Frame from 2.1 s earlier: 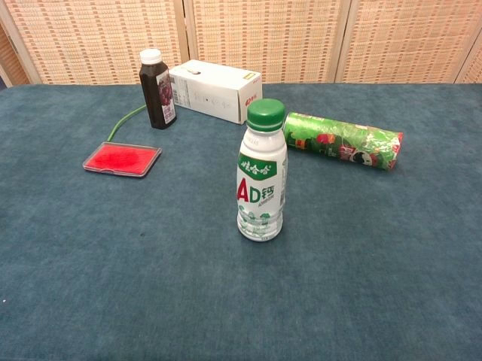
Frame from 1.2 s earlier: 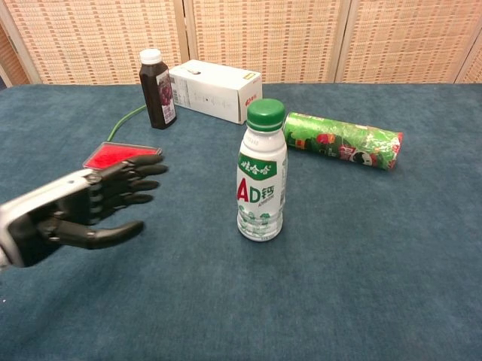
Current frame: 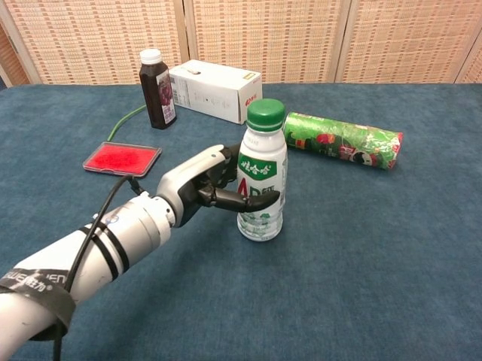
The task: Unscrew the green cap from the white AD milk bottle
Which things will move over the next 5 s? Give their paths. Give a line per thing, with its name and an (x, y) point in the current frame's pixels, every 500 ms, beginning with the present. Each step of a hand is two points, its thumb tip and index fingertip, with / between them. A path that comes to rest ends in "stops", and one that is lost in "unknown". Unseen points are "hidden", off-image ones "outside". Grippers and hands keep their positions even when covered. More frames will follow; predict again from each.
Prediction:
white AD milk bottle: (262, 179) (270, 173) (273, 144) (272, 137) (275, 149) (281, 161) (279, 164) (282, 166) stops
green bottle cap: (266, 112) (277, 101) (282, 72) (286, 67) (290, 80) (297, 95) (292, 100) (298, 102) (302, 101) (294, 97) (302, 99)
left robot hand: (279, 194)/(268, 145) (293, 175)/(276, 141) (295, 144)/(279, 117) (296, 139)/(281, 110) (298, 151)/(284, 120) (303, 164)/(289, 132) (304, 169)/(288, 136) (309, 174)/(291, 139) (310, 175)/(292, 139) (306, 174)/(288, 138) (309, 176)/(292, 140)
right robot hand: outside outside (465, 71)/(411, 32) (390, 82)/(344, 51) (360, 105)/(318, 75) (351, 117)/(310, 86) (341, 124)/(302, 92) (327, 128)/(289, 96) (323, 123)/(281, 95) (346, 105)/(302, 73) (352, 121)/(308, 91)

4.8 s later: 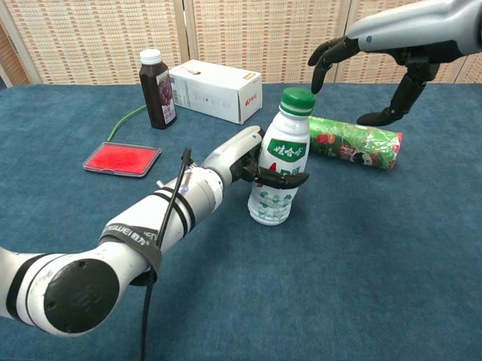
white AD milk bottle: (282, 163) (286, 164) (282, 162) (281, 162) (284, 163) (284, 163) (284, 163) (282, 162) (273, 163) (270, 161) (269, 156)
green bottle cap: (298, 99) (308, 100) (299, 96) (299, 97) (306, 100) (306, 100) (306, 97) (313, 83) (367, 111) (387, 179) (379, 207)
left robot hand: (308, 176)/(290, 139) (311, 177)/(294, 141) (306, 175)/(289, 138) (306, 176)/(289, 138) (308, 178)/(292, 141) (308, 178)/(292, 141) (308, 178)/(292, 141) (306, 178)/(290, 140) (297, 179)/(280, 141) (287, 186)/(272, 149) (283, 185)/(269, 149)
right robot hand: (358, 121)/(315, 92) (343, 121)/(297, 90) (338, 114)/(289, 77) (329, 108)/(293, 83) (320, 104)/(288, 80) (316, 111)/(291, 96) (312, 109)/(289, 93) (315, 96)/(294, 79) (370, 124)/(348, 107) (400, 181)/(364, 149) (397, 186)/(347, 136)

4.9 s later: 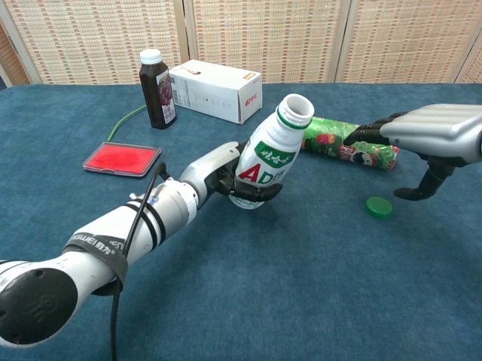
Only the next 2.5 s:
white AD milk bottle: (269, 155) (272, 158) (283, 167) (295, 182) (291, 189) (293, 190)
left robot hand: (282, 186)/(269, 149) (288, 182)/(272, 148) (286, 177)/(271, 142) (258, 170)/(257, 121) (231, 164)/(240, 105) outside
right robot hand: (395, 193)/(345, 144) (405, 160)/(355, 106) (414, 140)/(363, 83) (432, 133)/(379, 73) (454, 123)/(401, 59) outside

